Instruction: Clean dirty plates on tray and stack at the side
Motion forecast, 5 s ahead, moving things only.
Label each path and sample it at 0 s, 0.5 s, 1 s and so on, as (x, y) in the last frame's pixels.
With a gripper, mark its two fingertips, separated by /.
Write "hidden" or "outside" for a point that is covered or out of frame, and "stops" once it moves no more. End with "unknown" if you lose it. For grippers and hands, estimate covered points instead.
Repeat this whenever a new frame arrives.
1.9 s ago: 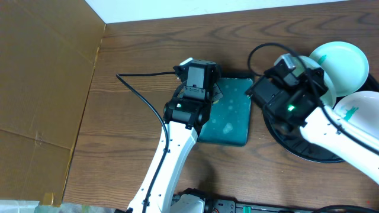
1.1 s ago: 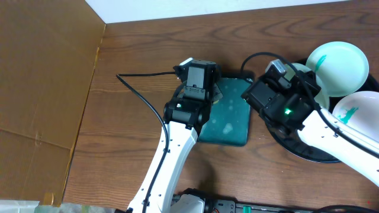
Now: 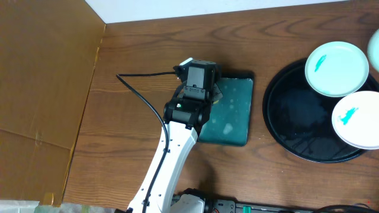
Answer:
mint green plate: (337, 69) (337, 69) (337, 69) (337, 69) (337, 69) (325, 71) (309, 76) (307, 100) (308, 100) (307, 102) (302, 108)
green and yellow sponge: (210, 95) (210, 95) (210, 95) (210, 95) (210, 95) (211, 94) (213, 94) (221, 101) (227, 108) (235, 100) (255, 95)
left gripper: (207, 93)/(217, 96) (207, 93)/(217, 96) (207, 93)/(217, 96) (207, 93)/(217, 96) (207, 93)/(217, 96) (208, 93)/(218, 96) (209, 93)/(219, 96) (216, 99)/(226, 101) (223, 106)/(233, 107) (230, 99)/(240, 100) (251, 94)/(260, 97)
right gripper: outside outside outside (372, 49)/(375, 54) (359, 63)/(363, 67) (349, 69)/(353, 73) (336, 75)/(340, 78) (334, 93)/(338, 96) (334, 93)/(338, 96) (332, 94)/(336, 97) (324, 97)/(328, 100)

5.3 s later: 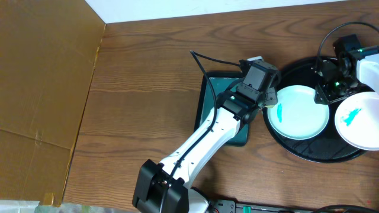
mint green plate: (298, 112) (298, 112) (297, 112) (296, 110) (295, 106) stops
white plate: (368, 121) (368, 121) (368, 121) (367, 122) (363, 128) (362, 129) (362, 130) (360, 131) stops
green and yellow sponge: (268, 97) (272, 100) (284, 104) (295, 115) (290, 109) (286, 100) (292, 103) (286, 100) (273, 84) (284, 89) (284, 92)
left gripper: (264, 96)/(273, 100) (268, 99)/(277, 104) (279, 103)/(288, 106) (291, 113)/(300, 116) (286, 107)/(296, 111) (281, 100)/(291, 103) (287, 103)/(297, 107) (281, 99)/(290, 103) (268, 82)/(277, 86) (278, 90)/(288, 94) (278, 93)/(286, 96)
right gripper: (317, 99)/(321, 102) (322, 106)/(326, 108) (322, 105)/(326, 107) (320, 102)/(324, 105) stops

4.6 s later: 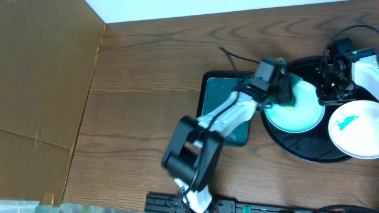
mint green plate: (294, 106) (294, 104) (293, 102) (300, 95) (311, 72) (318, 69) (321, 78) (329, 72) (365, 65) hidden hidden
green and yellow sponge: (288, 91) (282, 92) (269, 77) (244, 67) (215, 87) (204, 95) stops
left gripper: (281, 93)/(291, 96) (277, 93)/(285, 96) (263, 80)/(273, 83) (239, 70)/(249, 73) (211, 86)/(220, 87) (200, 92)/(209, 93) stops
right gripper: (319, 101)/(323, 104) (319, 100)/(323, 103) (317, 99)/(321, 102) (320, 90)/(324, 93) (324, 69)/(329, 74) (324, 61)/(329, 67) (321, 63)/(327, 68) (327, 63)/(332, 69) outside outside outside

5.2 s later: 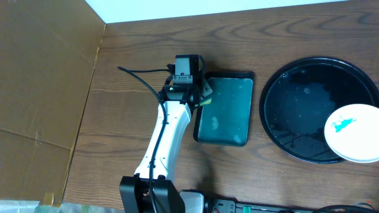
white plate: (358, 133) (358, 133) (358, 133) (354, 130) (351, 127) (346, 124) (334, 120) (321, 116) (313, 112) (313, 109) (315, 105)
green and yellow sponge: (204, 95) (204, 93) (204, 92) (204, 92) (204, 92) (205, 92) (209, 93) (213, 94) (219, 98) (223, 104) (223, 102)
left gripper: (200, 92)/(209, 93) (200, 90)/(209, 91) (200, 89)/(209, 90) (200, 89)/(209, 90) (200, 89)/(209, 90) (200, 89)/(210, 90) (204, 91)/(214, 91) (208, 92)/(217, 92) (213, 96)/(222, 95) (217, 102)/(226, 99) (218, 100)/(227, 98)
right gripper: outside outside outside outside outside (369, 131)/(372, 134) (357, 123)/(360, 126) (344, 115)/(348, 117) (337, 110)/(342, 113) (339, 111)/(343, 113) (340, 106)/(344, 109)

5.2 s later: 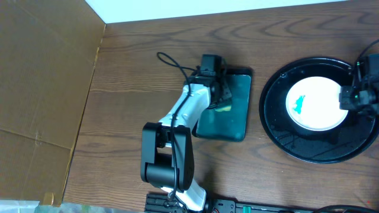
white plate: (317, 104) (317, 104) (323, 104) (324, 104) (324, 104) (320, 104) (308, 105) (302, 105) stops
green and yellow sponge: (223, 101) (224, 103) (224, 103) (223, 98) (223, 94) (228, 94) (248, 90) (272, 90) (291, 98) (288, 105) (290, 109)
left gripper: (218, 99)/(228, 98) (220, 101)/(230, 100) (220, 100)/(231, 100) (219, 96)/(230, 96) (220, 92)/(230, 93) (224, 92)/(234, 93) (241, 91)/(250, 92) (265, 93)/(275, 96) (287, 101)/(296, 104) (284, 104)/(294, 107) (286, 106)/(295, 110)
right gripper: (340, 102)/(345, 105) (335, 103)/(340, 106) (339, 102)/(345, 105) (343, 99)/(348, 102) (345, 102)/(350, 105) (343, 107)/(348, 110) (332, 107)/(336, 110) (324, 106)/(329, 109) stops

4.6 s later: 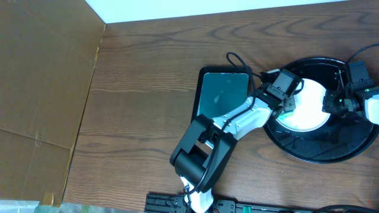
white plate: (301, 105) (301, 105) (301, 105) (301, 105) (301, 105) (300, 104) (310, 98) (320, 91) (328, 82) (331, 71) (333, 66)
green and yellow sponge: (287, 106) (290, 109) (294, 112) (289, 108) (303, 102) (285, 104) (262, 104) (238, 105) (224, 107) stops
left gripper: (282, 104)/(292, 108) (287, 107)/(296, 111) (291, 110)/(300, 114) (285, 106)/(294, 111) (297, 104)/(307, 108) (281, 103)/(291, 107) (258, 103)/(267, 105) (234, 103)/(244, 103) (219, 102)/(231, 101) (213, 97)/(232, 96) (210, 96)/(229, 96)
right gripper: (323, 106)/(328, 108) (323, 106)/(328, 108) (323, 106)/(328, 108) (323, 106)/(328, 108) (323, 106)/(328, 108) (323, 106)/(327, 108) (328, 101)/(333, 103) (333, 95)/(338, 98) (334, 83)/(340, 86) (336, 67)/(341, 70) (332, 56)/(338, 59)

